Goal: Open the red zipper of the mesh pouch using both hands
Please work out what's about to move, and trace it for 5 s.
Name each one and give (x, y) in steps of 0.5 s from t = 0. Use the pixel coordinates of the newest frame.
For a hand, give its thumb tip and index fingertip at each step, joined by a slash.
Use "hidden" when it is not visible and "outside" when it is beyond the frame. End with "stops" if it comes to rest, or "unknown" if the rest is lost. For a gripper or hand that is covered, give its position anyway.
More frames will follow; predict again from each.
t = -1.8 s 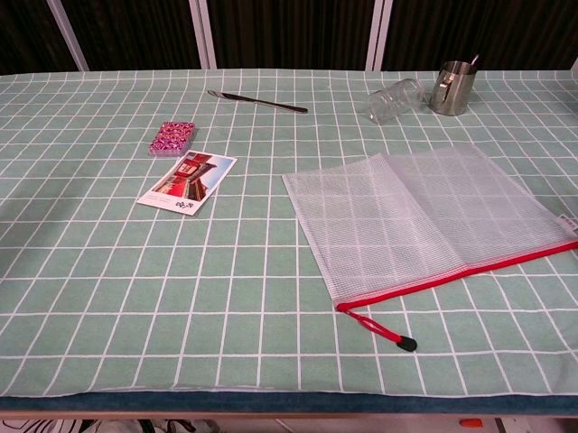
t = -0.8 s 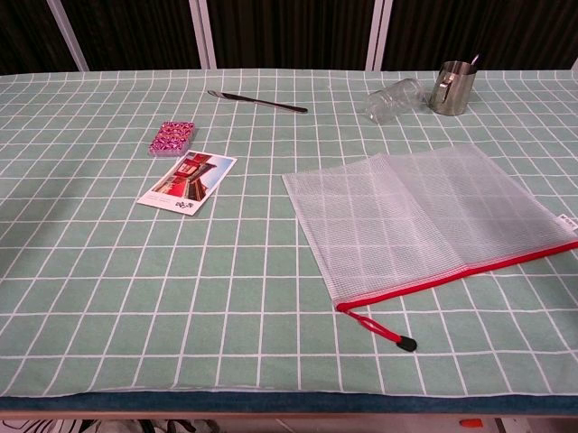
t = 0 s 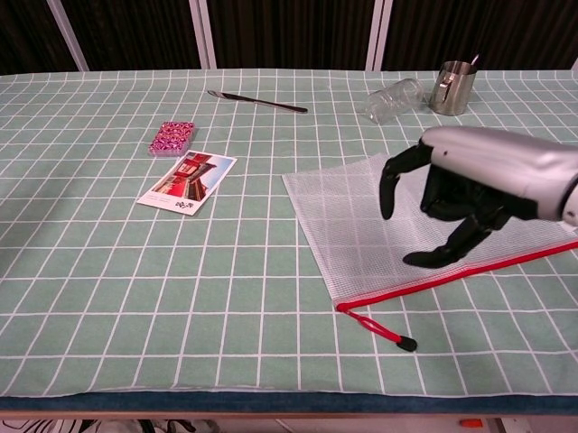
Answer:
mesh pouch with red zipper: (418, 219) (418, 219) (418, 219) (418, 219) (418, 219) (419, 219) (419, 219) (433, 195) (430, 184) (423, 185) (423, 185)
left robot hand: outside outside outside outside outside outside outside outside (107, 73)/(122, 0) (183, 101)/(209, 45) (272, 132)/(294, 101)
right robot hand: (406, 260)/(387, 216) (377, 316)/(368, 289) (376, 330)/(368, 302) (376, 337)/(371, 311) (382, 333)/(379, 316) (387, 328)/(385, 319) (385, 305)/(382, 296) (358, 175)/(355, 168) (331, 103)/(328, 97) (318, 88)/(315, 82) (318, 86)/(315, 80)

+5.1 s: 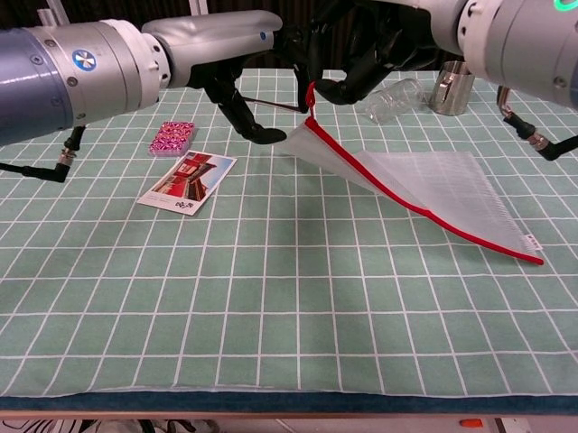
mesh pouch with red zipper: (423, 185) (423, 185) (424, 185) (421, 183) (385, 157) (357, 124) (344, 90) (325, 72) (306, 68) (293, 69) (290, 92)
left robot hand: (284, 136)/(303, 110) (302, 138)/(313, 121) (317, 133)/(322, 124) (315, 123)/(318, 115) (324, 79)/(326, 71) (335, 33)/(334, 24) outside outside outside outside outside
right robot hand: (319, 86)/(315, 79) (329, 86)/(325, 78) (334, 82)/(330, 76) (340, 83)/(337, 76) (372, 95)/(368, 88) (392, 106)/(388, 99) (416, 110)/(412, 102) (463, 90)/(458, 82) (497, 65)/(494, 56) (514, 50)/(516, 41) (523, 56)/(527, 35)

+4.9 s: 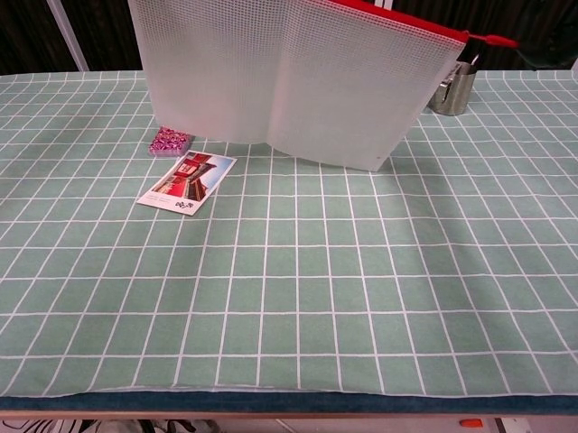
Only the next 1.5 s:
mesh pouch with red zipper: (287, 70) (302, 179) (309, 230) (309, 230)
right robot hand: (520, 50)/(523, 39) (533, 83)/(545, 18) outside outside

